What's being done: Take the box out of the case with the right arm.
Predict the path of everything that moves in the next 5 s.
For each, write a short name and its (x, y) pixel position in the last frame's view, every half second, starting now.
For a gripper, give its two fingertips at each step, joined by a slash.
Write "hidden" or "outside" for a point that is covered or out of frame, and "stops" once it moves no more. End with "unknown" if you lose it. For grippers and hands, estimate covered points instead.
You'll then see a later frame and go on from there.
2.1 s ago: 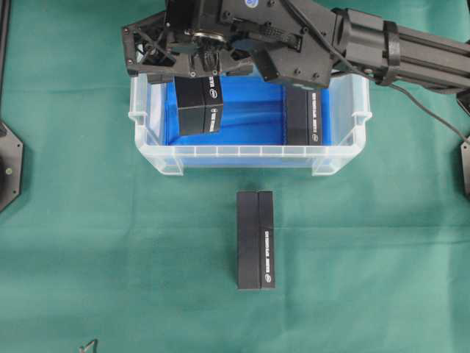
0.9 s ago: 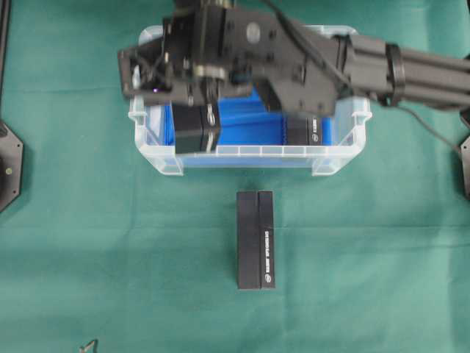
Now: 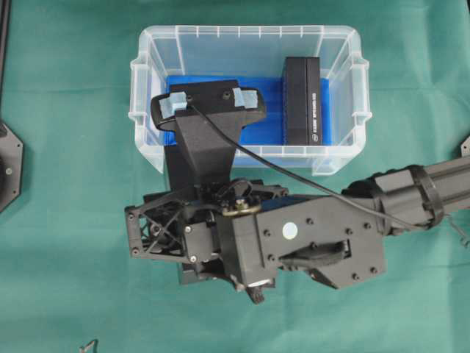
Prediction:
black box with white lettering: (195, 214) (195, 213) (193, 234) (191, 242) (191, 245) (194, 246) stops
robot's right gripper: (170, 207)/(220, 206) (171, 206)/(221, 205) (170, 229)/(216, 227) (172, 239)/(212, 239) (172, 245)/(211, 245) (177, 242)/(216, 242) (167, 241)/(219, 241) (171, 238)/(224, 238) (171, 228)/(227, 227) (225, 221)/(281, 219) (326, 208)/(384, 210)

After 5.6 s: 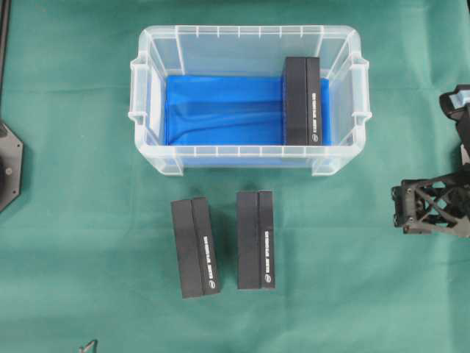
robot's right gripper: (405, 202)/(462, 206) (398, 178)/(455, 181) (402, 105)/(457, 105) (404, 81)/(459, 81) (403, 82)/(457, 83) (366, 77)/(420, 77) (294, 75)/(347, 73) (282, 76)/(335, 74) stops

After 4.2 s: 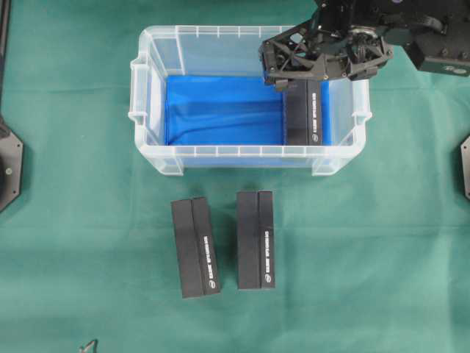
black box with white lettering: (302, 101) (302, 101) (302, 101) (302, 101) (302, 101) (300, 101) (303, 101) (303, 101) (305, 98) (311, 87) (321, 73)
robot's right gripper: (283, 76)/(336, 74) (283, 77)/(336, 75) (282, 78)/(335, 76) (287, 83)/(339, 80) (287, 95)/(337, 94) (278, 105)/(328, 104) (279, 107)/(325, 106) (287, 108)/(322, 107) (286, 104)/(322, 103) (296, 77)/(336, 76) (303, 54)/(348, 53)

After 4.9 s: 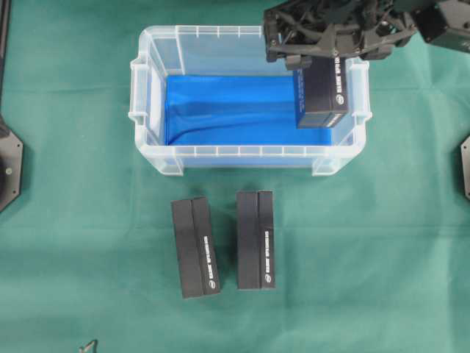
black box with white lettering: (320, 73) (325, 71) (325, 71) (325, 71) (325, 71) (324, 88) (329, 133) (339, 197) (345, 221) (329, 239) (327, 239)
robot's right gripper: (302, 55)/(347, 54) (305, 54)/(351, 53) (305, 54)/(351, 53) (305, 55)/(351, 53) (305, 55)/(351, 53) (303, 64)/(349, 62) (308, 122)/(355, 120) (321, 198)/(370, 197) (327, 214)/(376, 214) (312, 232)/(354, 233) (316, 233)/(354, 235)

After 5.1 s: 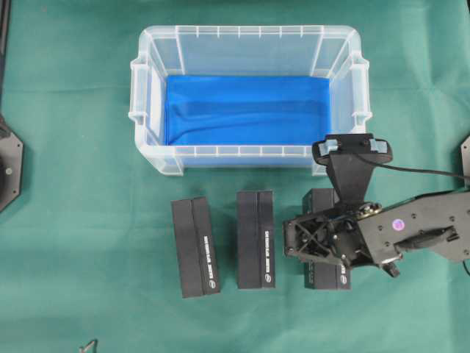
robot's right gripper: (315, 233)/(352, 236) (311, 237)/(349, 240) (307, 236)/(359, 239) (306, 233)/(358, 237) (317, 218)/(375, 220) (346, 208)/(404, 211) (415, 195)/outside (421, 184)/outside (423, 124)/outside (429, 87)/outside (423, 87)/outside

